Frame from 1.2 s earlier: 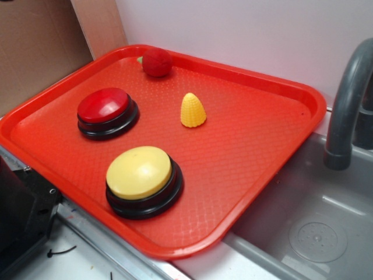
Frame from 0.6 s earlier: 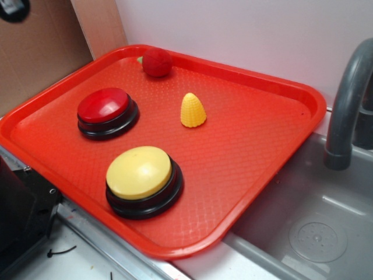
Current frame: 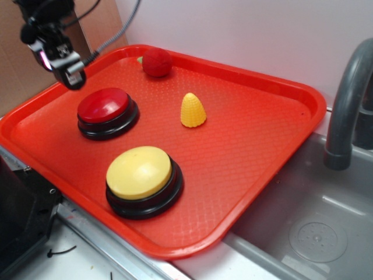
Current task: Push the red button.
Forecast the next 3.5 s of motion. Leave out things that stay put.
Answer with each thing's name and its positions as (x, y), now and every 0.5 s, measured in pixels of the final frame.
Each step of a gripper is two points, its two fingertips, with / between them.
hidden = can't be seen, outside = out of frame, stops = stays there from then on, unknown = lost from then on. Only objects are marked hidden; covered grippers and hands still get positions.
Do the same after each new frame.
robot's right gripper: (62, 73)/(81, 86) (89, 102)/(106, 119) (90, 102)/(107, 119) (73, 93)/(94, 109) (66, 82)/(88, 96) (62, 71)/(84, 86) (56, 63)/(82, 78) (67, 50)/(94, 63)

